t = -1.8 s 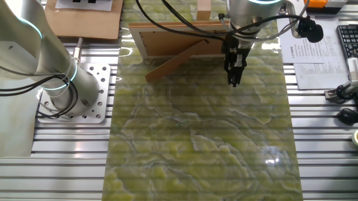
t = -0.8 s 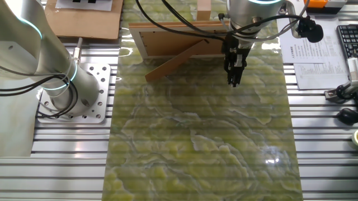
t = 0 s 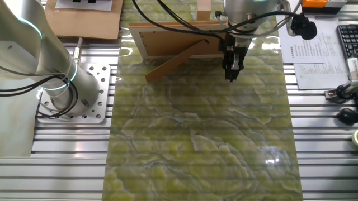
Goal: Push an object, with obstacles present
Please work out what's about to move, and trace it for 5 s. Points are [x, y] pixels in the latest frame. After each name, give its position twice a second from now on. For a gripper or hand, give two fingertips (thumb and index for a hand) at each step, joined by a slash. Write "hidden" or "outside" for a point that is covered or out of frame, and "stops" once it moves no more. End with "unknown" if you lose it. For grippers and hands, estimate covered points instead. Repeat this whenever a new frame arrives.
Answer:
gripper: [228, 59]/[228, 79] [228, 67]/[228, 73] [228, 70]/[228, 70] [232, 66]/[232, 66] [239, 56]/[239, 56] [239, 40]/[239, 40] [246, 27]/[246, 27] [249, 14]/[249, 14] [247, 12]/[247, 12] stops

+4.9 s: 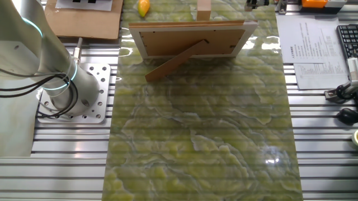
gripper: [247, 10]/[247, 10] [245, 10]/[245, 10] [246, 9]/[246, 9] [245, 10]/[245, 10] [239, 4]/[239, 4] outside outside outside outside outside outside

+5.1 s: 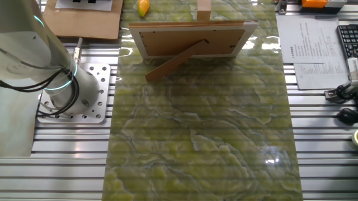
gripper: outside outside outside [188, 2]/[188, 2] [189, 2]/[189, 2] [179, 6]/[179, 6] [174, 7]/[174, 7] [174, 7]/[174, 7] [175, 10]/[175, 10] [179, 15]/[179, 15] [180, 18]/[180, 18]

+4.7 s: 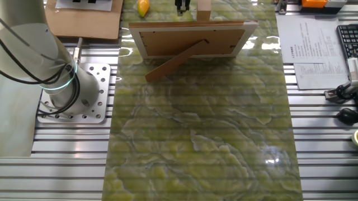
gripper: [180, 17]/[180, 17] [180, 19]/[180, 19] [184, 21]/[184, 21] [186, 23]/[186, 23] [190, 23]/[190, 23] [190, 24]/[190, 24] [191, 24]/[191, 24] [192, 24]/[192, 24] [193, 23]/[193, 23] stops

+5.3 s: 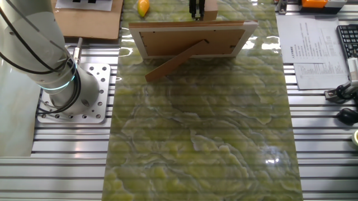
wooden block: [210, 12] [212, 12] [214, 12] stops
gripper: [196, 23]/[196, 23] [198, 22]/[198, 22] [199, 22]/[199, 22] [201, 21]/[201, 21] stops

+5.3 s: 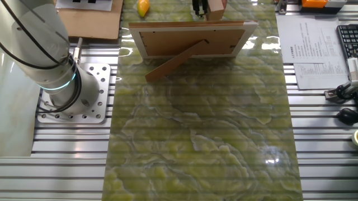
wooden block: [215, 12] [216, 12] [219, 13] [222, 13] [226, 13] [230, 14] [232, 14] [235, 14] stops
human hand: [216, 6]/[223, 11] [216, 6]/[224, 11] [220, 7]/[227, 12] [223, 7]/[229, 12] [227, 7]/[234, 13] [231, 8]/[238, 13] [233, 8]/[240, 13] [236, 7]/[242, 13] stops
gripper: [201, 20]/[201, 20] [203, 20]/[203, 20] [207, 20]/[207, 20] [210, 19]/[210, 19] [214, 20]/[214, 20] [218, 21]/[218, 21] [220, 22]/[220, 22] [223, 23]/[223, 23] stops

